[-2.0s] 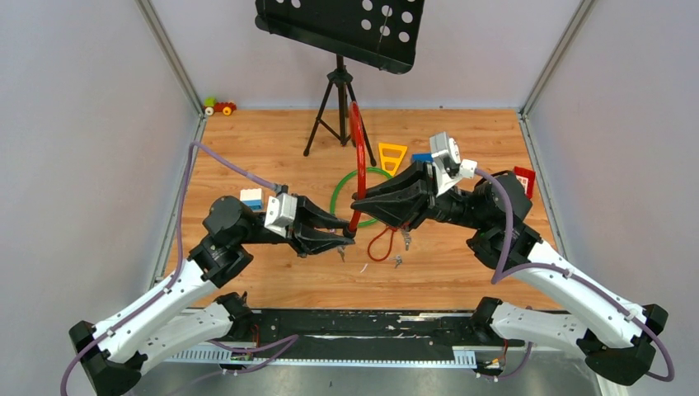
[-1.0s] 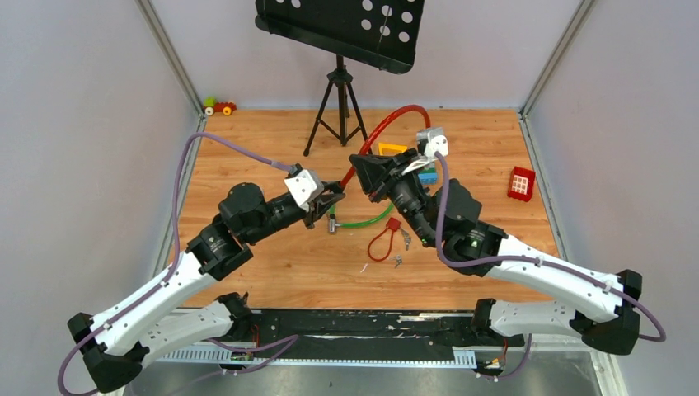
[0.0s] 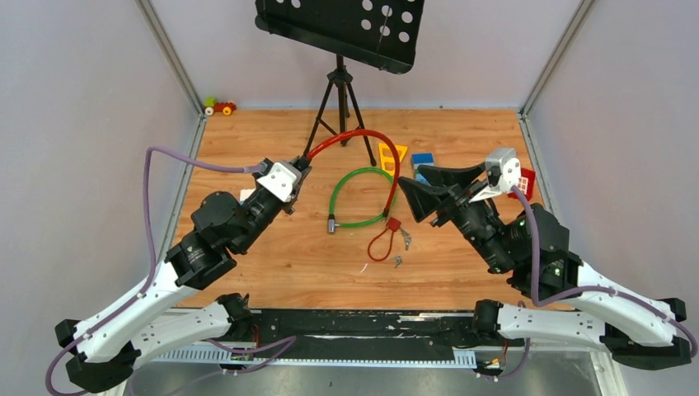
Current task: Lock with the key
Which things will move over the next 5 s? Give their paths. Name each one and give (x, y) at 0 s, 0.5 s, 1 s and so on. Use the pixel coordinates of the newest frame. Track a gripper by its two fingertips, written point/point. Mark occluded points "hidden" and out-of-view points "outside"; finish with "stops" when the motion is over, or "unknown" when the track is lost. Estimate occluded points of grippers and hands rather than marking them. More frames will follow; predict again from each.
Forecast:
red cable lock: (354, 163) (354, 179) (356, 182) (363, 170) (364, 182) (366, 189) (366, 189) (366, 188) (362, 192) (359, 194) (359, 188)
silver keys of red cable lock: (289, 209) (286, 218) (286, 222) hidden hidden (310, 246) (306, 243) (305, 239) (302, 235) (298, 231) (297, 225)
robot's left gripper: (303, 160)/(308, 164) (311, 169)/(315, 174) (314, 174)/(318, 179) (308, 175)/(318, 187) (320, 176)/(336, 201) (328, 181)/(339, 202) (338, 190)/(344, 204) (335, 189)/(342, 204) (339, 198)/(339, 198) (331, 189)/(331, 190) (328, 183)/(329, 185)
robot's right gripper: (395, 178)/(413, 167) (388, 207)/(411, 196) (382, 177)/(398, 170) (395, 138)/(398, 136) (393, 151)/(396, 148) (394, 156)/(397, 153) (394, 157)/(398, 153) (398, 155)/(402, 151) (398, 156)/(404, 150) (394, 187)/(410, 177) (400, 198)/(413, 193)

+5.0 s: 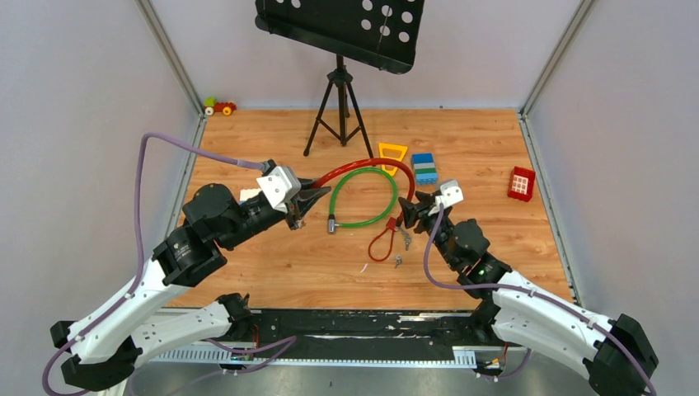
red cable lock: (359, 188) (359, 187) (361, 165) (342, 147) (331, 174) (323, 191) (317, 228) (318, 252) (313, 262) stops
silver keys of red cable lock: (297, 225) (296, 224) (302, 220) (310, 205) (311, 215) (308, 225) (298, 239) (300, 250) (298, 255) stops
robot's left gripper: (328, 184)/(329, 185) (327, 183)/(328, 184) (316, 178)/(317, 179) (298, 166)/(299, 167) (287, 198)/(288, 200) (284, 216)/(284, 218) (268, 258)/(268, 260) (275, 279)/(275, 281) (271, 284)/(271, 286) stops
robot's right gripper: (400, 198)/(413, 193) (404, 201)/(410, 199) (405, 169)/(409, 169) (376, 153)/(379, 154) (368, 158)/(370, 158) (356, 160)/(358, 159) (356, 180)/(357, 176) (347, 195)/(348, 190) (338, 204)/(338, 199) (336, 206)/(337, 200) (331, 206)/(332, 200)

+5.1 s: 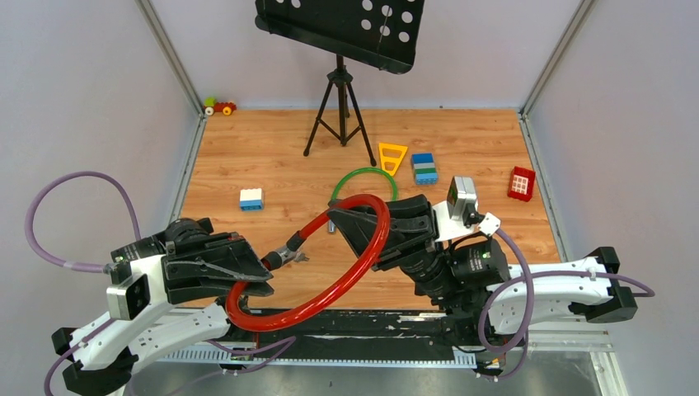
red cable lock: (309, 263) (306, 264) (299, 267) (295, 264) (291, 263) (283, 259) (285, 242) (292, 223) (309, 219) (335, 229) (336, 211)
silver keys of red cable lock: (299, 257) (292, 255) (287, 259) (282, 264) (275, 262) (260, 254) (255, 244) (259, 233) (272, 228) (292, 229) hidden
robot's left gripper: (272, 284)/(272, 286) (269, 283)/(269, 285) (271, 284)/(271, 286) (272, 284)/(272, 286) (268, 282)/(268, 283) (258, 265)/(258, 267) (256, 247)/(257, 249) (262, 236)/(263, 238) (270, 215)/(271, 217) (297, 218)/(298, 220) (299, 199)/(300, 200)
robot's right gripper: (329, 207)/(330, 201) (326, 210)/(327, 205) (312, 218)/(313, 212) (307, 218)/(308, 213) (300, 222)/(301, 217) (294, 223)/(295, 217) (297, 218)/(298, 213) (301, 206)/(302, 202) (318, 202)/(319, 198) (329, 214)/(335, 203) (340, 213)/(349, 199)

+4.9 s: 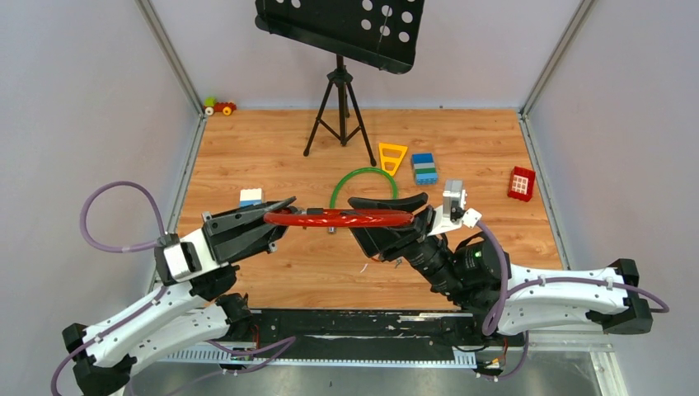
red cable lock: (339, 219) (328, 186) (325, 189) (320, 193) (310, 196) (301, 199) (287, 198) (259, 183) (261, 179) (267, 185) (270, 194)
silver keys of red cable lock: hidden (305, 216) (306, 218) (306, 220) (304, 220) (303, 221) (301, 224) (296, 221) (299, 222) (295, 226) (303, 231)
robot's left gripper: (298, 204)/(299, 206) (292, 185)/(292, 187) (289, 187)/(290, 189) (283, 187)/(284, 188) (275, 188)/(276, 190) (272, 190)/(272, 191) (264, 189)/(265, 191) (244, 181)/(244, 183) (250, 180)/(250, 182) (254, 183)/(254, 185) (259, 188)/(259, 190)
robot's right gripper: (341, 211)/(348, 200) (339, 217)/(351, 199) (335, 231)/(346, 212) (322, 220)/(328, 203) (310, 228)/(314, 212) (306, 221)/(309, 207) (304, 224)/(307, 210) (304, 215)/(307, 199) (304, 216)/(306, 200) (305, 225)/(304, 210) (308, 222)/(308, 207)

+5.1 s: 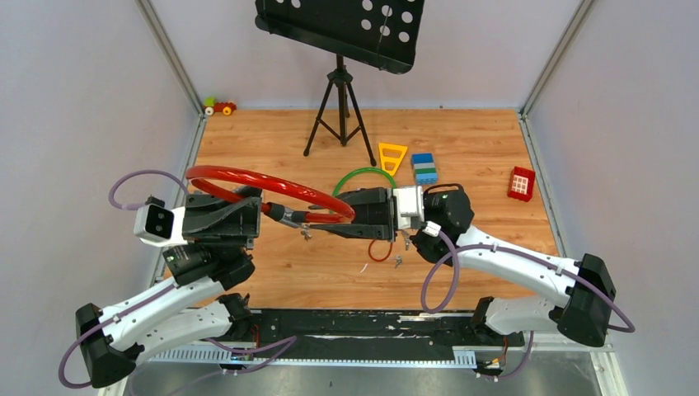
red cable lock: (271, 196) (277, 195) (285, 189) (288, 187) (293, 196) (303, 206) (314, 214) (309, 253) (303, 245) (321, 242) (314, 237)
silver keys of red cable lock: (305, 232) (308, 230) (312, 229) (313, 229) (313, 232) (317, 235) hidden hidden (331, 235) (345, 235) (345, 240)
robot's left gripper: (259, 188)/(259, 190) (263, 187)/(263, 189) (270, 185)/(269, 187) (271, 184)/(271, 186) (272, 188)/(272, 190) (284, 195)/(283, 197) (292, 197)/(292, 199) (295, 190)/(292, 207) (308, 193)/(309, 218) (322, 197)/(325, 218) (322, 201)/(324, 216)
robot's right gripper: (310, 223)/(309, 207) (321, 216)/(320, 188) (339, 211)/(339, 177) (326, 214)/(325, 181) (307, 224)/(304, 192) (307, 227)/(302, 199) (305, 227)/(299, 203) (304, 219)/(302, 208) (313, 226)/(311, 217) (329, 231)/(325, 221) (330, 233)/(327, 224)

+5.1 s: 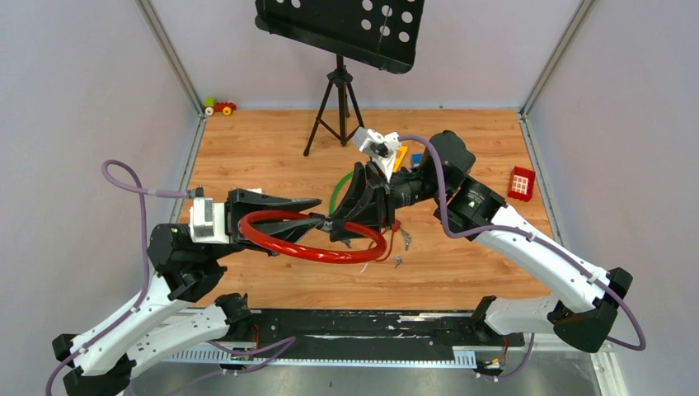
red cable lock: (312, 236) (311, 228) (307, 214) (287, 198) (285, 194) (277, 201) (269, 230) (258, 256) (253, 267) (241, 274) (271, 263)
silver keys of red cable lock: (345, 241) hidden hidden (335, 201) (336, 198) (335, 198) (337, 211) (338, 219) (339, 217) (342, 214) (337, 202)
robot's left gripper: (322, 202)/(324, 216) (325, 208)/(326, 212) (325, 190)/(326, 193) (312, 171)/(313, 174) (314, 168)/(315, 171) (311, 168)/(312, 171) (310, 178)/(311, 182) (305, 188)/(305, 192) (306, 190)/(307, 194) (318, 177)/(319, 181) (328, 169)/(330, 172)
robot's right gripper: (330, 233)/(326, 225) (333, 234)/(330, 227) (338, 236)/(331, 210) (343, 221)/(344, 185) (345, 199)/(349, 174) (344, 196)/(345, 188) (339, 206)/(339, 204) (336, 216)/(336, 215) (341, 209)/(337, 208) (362, 201)/(367, 181) (371, 207)/(383, 184)

